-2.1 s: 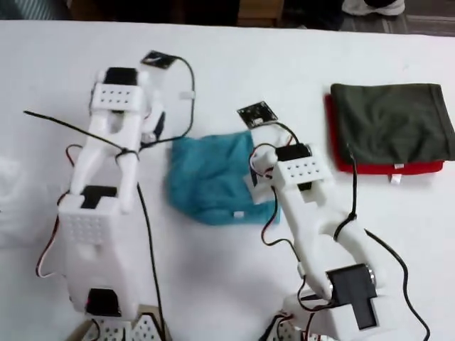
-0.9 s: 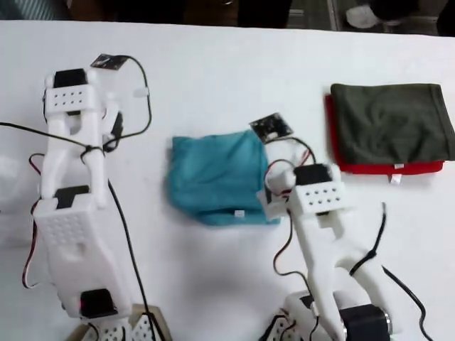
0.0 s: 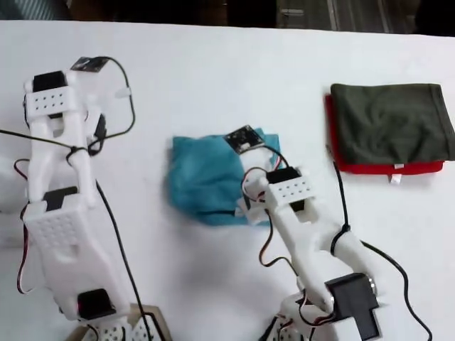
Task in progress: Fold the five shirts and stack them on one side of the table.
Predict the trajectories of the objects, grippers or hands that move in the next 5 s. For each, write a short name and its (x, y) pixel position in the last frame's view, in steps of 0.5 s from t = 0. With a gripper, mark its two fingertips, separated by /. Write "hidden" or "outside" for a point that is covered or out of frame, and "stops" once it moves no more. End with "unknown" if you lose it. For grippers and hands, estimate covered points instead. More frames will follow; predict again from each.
right gripper: (250, 200)/(259, 197) (255, 201)/(262, 198) (256, 200)/(263, 197) (251, 196)/(258, 193) (251, 199)/(258, 196) (251, 199)/(258, 196) (252, 196)/(258, 194) (261, 194)/(266, 192) (275, 195)/(280, 193) (279, 204)/(284, 202) (282, 193)/(292, 189)

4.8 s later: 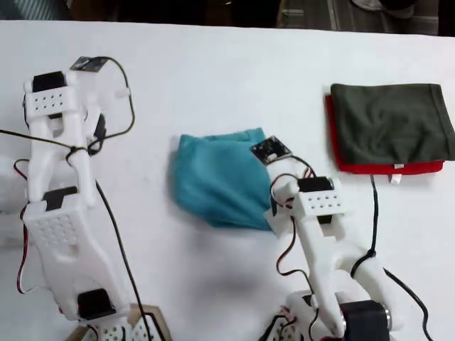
teal shirt: (230, 180) (230, 180) (230, 180) (230, 180) (230, 179) (229, 179) (230, 168) stops
left gripper: (100, 149)/(88, 152) (101, 149)/(89, 152) (106, 154)/(95, 156) (107, 151)/(95, 153) (107, 151)/(95, 153) (107, 151)/(95, 153) (107, 151)/(95, 153) (107, 151)/(95, 153) (123, 151)/(112, 152) (150, 151)/(140, 151) (177, 151)/(168, 149)
right gripper: (277, 212)/(283, 210) (285, 166)/(300, 162) (277, 143)/(292, 138) (263, 154)/(278, 146) (264, 152)/(274, 147) (265, 150)/(271, 148) (263, 129)/(269, 126) (260, 121)/(270, 118) (260, 136)/(273, 132) (263, 160)/(275, 156) (265, 183)/(278, 181)

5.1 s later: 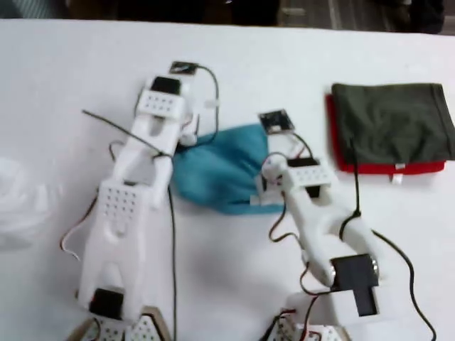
teal shirt: (230, 169) (231, 170) (231, 170) (231, 171) (232, 173) (232, 173) (232, 173) (231, 173) (230, 175) (231, 172) (243, 157)
left gripper: (182, 151)/(173, 148) (180, 143)/(171, 141) (184, 152)/(175, 150) (193, 181)/(185, 178) (192, 188)/(185, 185) (175, 187)/(168, 184) (148, 182)/(141, 181) (117, 185)/(109, 184) (110, 186)/(103, 186) stops
right gripper: (266, 188)/(278, 185) (286, 175)/(301, 174) (293, 153)/(309, 152) (276, 136)/(294, 135) (268, 136)/(285, 135) (268, 139)/(285, 137) (264, 138)/(282, 135) (261, 153)/(279, 148) (259, 166)/(270, 162) (264, 162)/(271, 159) (283, 138)/(288, 136)

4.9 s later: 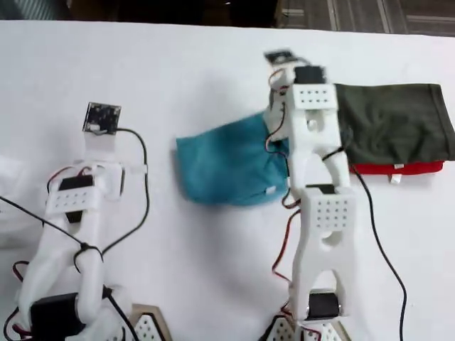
teal shirt: (237, 160) (263, 146) (252, 143) (238, 150) (238, 158) (238, 168) (237, 168) (237, 169) (237, 169) (233, 174) (231, 175)
right gripper: (278, 143)/(284, 141) (302, 119)/(308, 117) (271, 107)/(277, 105) (250, 114)/(256, 112) (260, 128)/(266, 126) (262, 144)/(269, 141) (259, 144)/(272, 140) (243, 168)/(259, 161) (245, 170)/(262, 163) (242, 177)/(256, 171) (243, 178)/(251, 174)

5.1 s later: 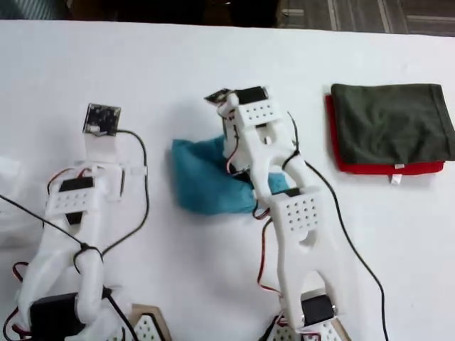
teal shirt: (230, 175) (245, 156) (292, 127) (355, 117) (399, 116) (395, 118) (403, 118) (402, 121) stops
right gripper: (243, 178)/(250, 175) (255, 153)/(261, 150) (297, 122)/(304, 120) (363, 118)/(369, 117) (410, 117)/(416, 116) (407, 118)/(413, 118) (417, 118)/(425, 118) (417, 113)/(432, 117) (419, 117)/(434, 122) (422, 125)/(435, 129) (425, 132)/(435, 135)

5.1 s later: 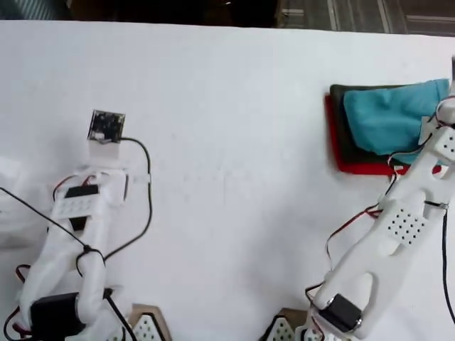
white shirt: (17, 202) (17, 202) (17, 202) (17, 202) (17, 202) (21, 203) (31, 200) (73, 182) (121, 187) (118, 180) (117, 180)
left gripper: (114, 194)/(107, 193) (109, 193)/(102, 192) (38, 213)/(29, 218) (27, 218)/(13, 229) (35, 218)/(16, 235) (34, 215)/(22, 226) (48, 203)/(43, 207) (132, 171)/(127, 172) (180, 167)/(174, 163) (111, 181)/(93, 176) (68, 209)/(41, 209)
right gripper: (425, 134)/(435, 136) (426, 118)/(440, 124) (413, 94)/(429, 100) (384, 145)/(401, 148) (353, 215)/(371, 214) (345, 229)/(364, 227) (344, 230)/(362, 228) (343, 224)/(362, 222) (324, 188)/(349, 191) (254, 179)/(284, 178) (221, 191)/(248, 182)

